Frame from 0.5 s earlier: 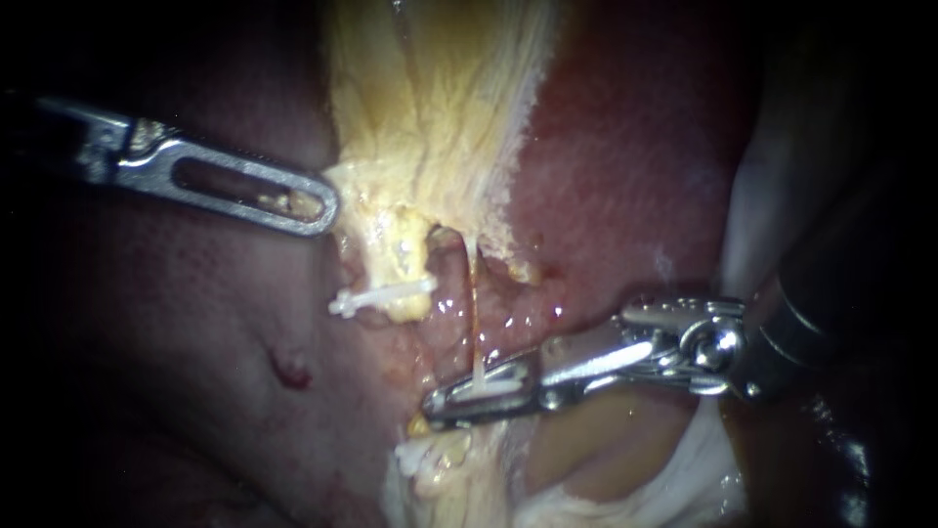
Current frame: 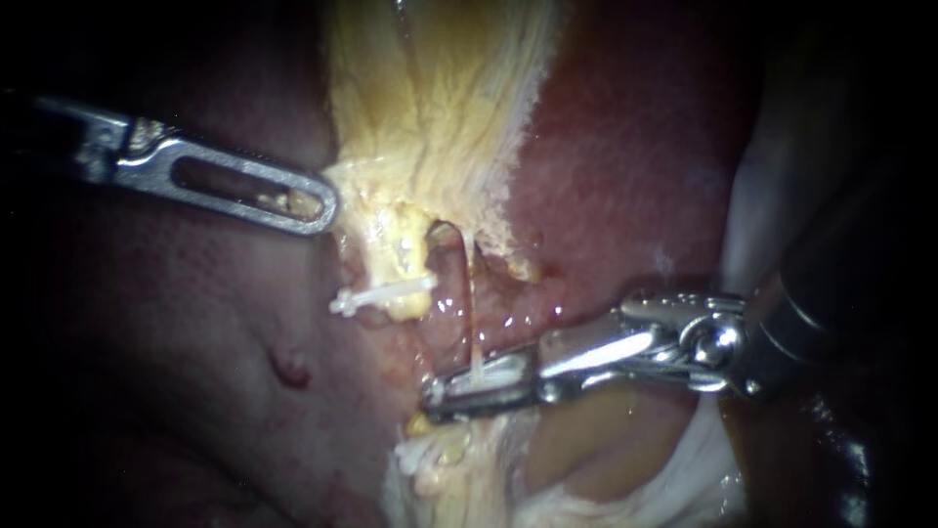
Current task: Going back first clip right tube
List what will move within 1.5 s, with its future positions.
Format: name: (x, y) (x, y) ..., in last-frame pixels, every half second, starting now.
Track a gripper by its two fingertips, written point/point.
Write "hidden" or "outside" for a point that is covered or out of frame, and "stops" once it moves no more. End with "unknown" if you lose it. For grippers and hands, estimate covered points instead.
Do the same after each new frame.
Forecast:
right gripper: (427, 384)/(425, 409) (428, 334)/(428, 406) (512, 279)/(516, 357) (579, 235)/(586, 318)

